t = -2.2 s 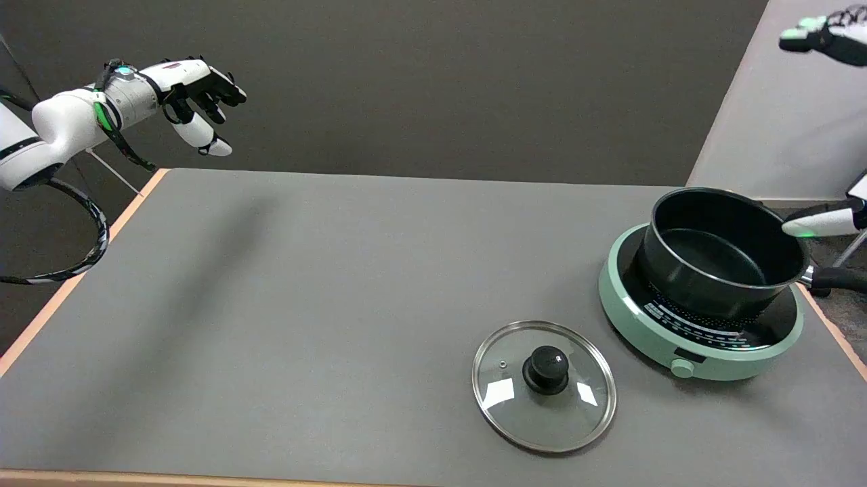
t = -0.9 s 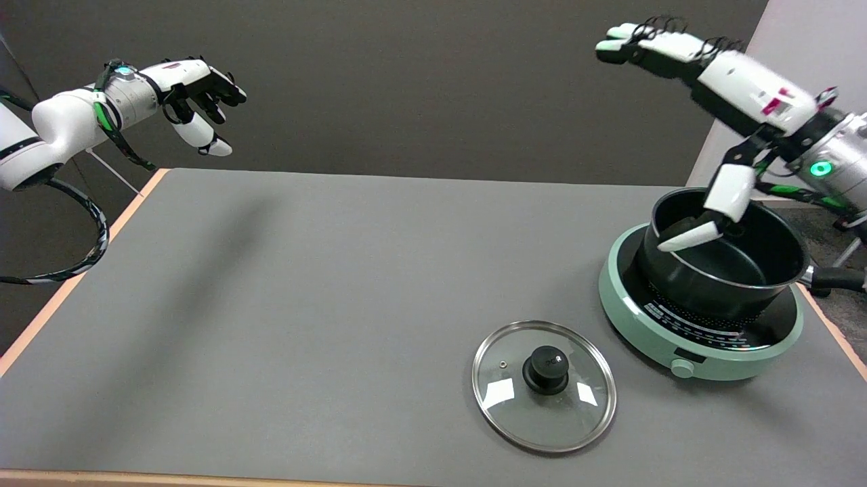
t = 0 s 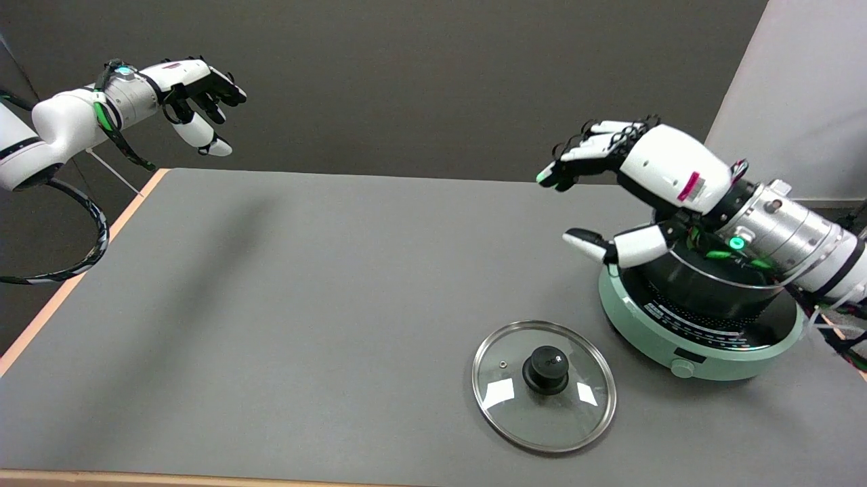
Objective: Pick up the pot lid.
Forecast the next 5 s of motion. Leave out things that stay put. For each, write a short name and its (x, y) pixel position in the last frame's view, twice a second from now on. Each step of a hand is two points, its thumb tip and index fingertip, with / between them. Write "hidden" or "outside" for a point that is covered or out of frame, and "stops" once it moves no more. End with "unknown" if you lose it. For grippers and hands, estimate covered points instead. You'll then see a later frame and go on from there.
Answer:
right robot hand: (565, 237)/(539, 181) (553, 268)/(523, 216) (547, 291)/(518, 242) (544, 314)/(519, 268) (539, 339)/(515, 291) (539, 372)/(508, 304) (549, 391)/(513, 324) (557, 394)/(517, 333) (560, 389)/(518, 334) (560, 387)/(518, 338) (559, 390)/(518, 345)

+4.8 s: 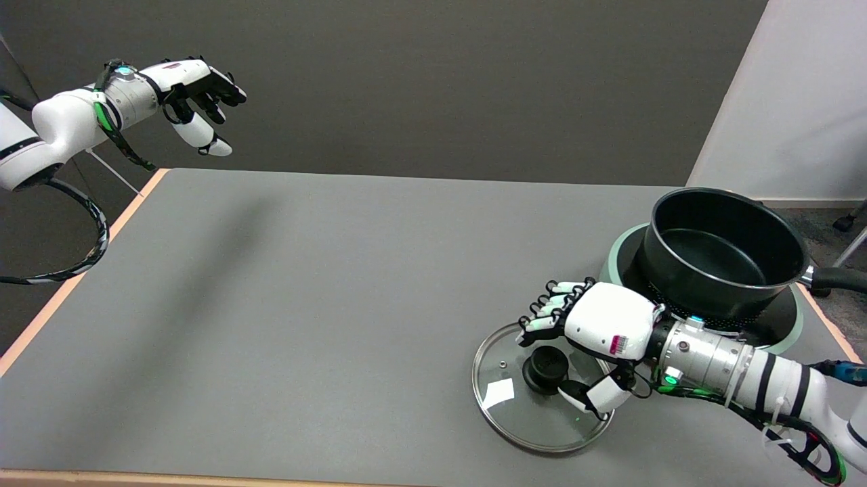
glass pot lid with black knob: (545, 386) (545, 386) (545, 386) (549, 388) (553, 388) (557, 388) (560, 385) (564, 381) (564, 377) (560, 372) (555, 367)
right robot hand: (559, 388)/(519, 342) (559, 392)/(516, 349) (558, 392)/(522, 356) (554, 398)/(526, 360) (546, 400)/(531, 358) (553, 391)/(531, 361) (559, 387)/(534, 360) (565, 383)/(536, 359) (569, 379)/(536, 358) (568, 375)/(533, 356) (568, 372)/(530, 354)

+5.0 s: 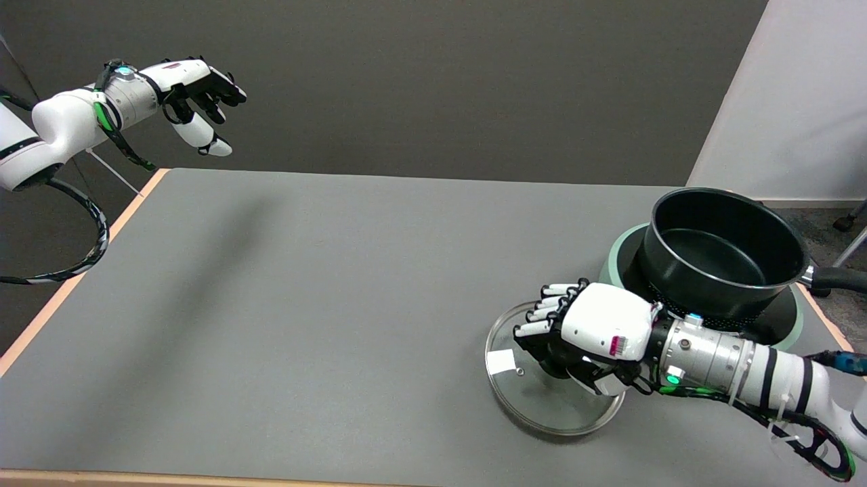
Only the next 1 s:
glass pot lid with black knob: (555, 367) (543, 334) (531, 275)
right robot hand: (568, 372)/(530, 354) (557, 341)/(522, 325) (546, 284)/(513, 266)

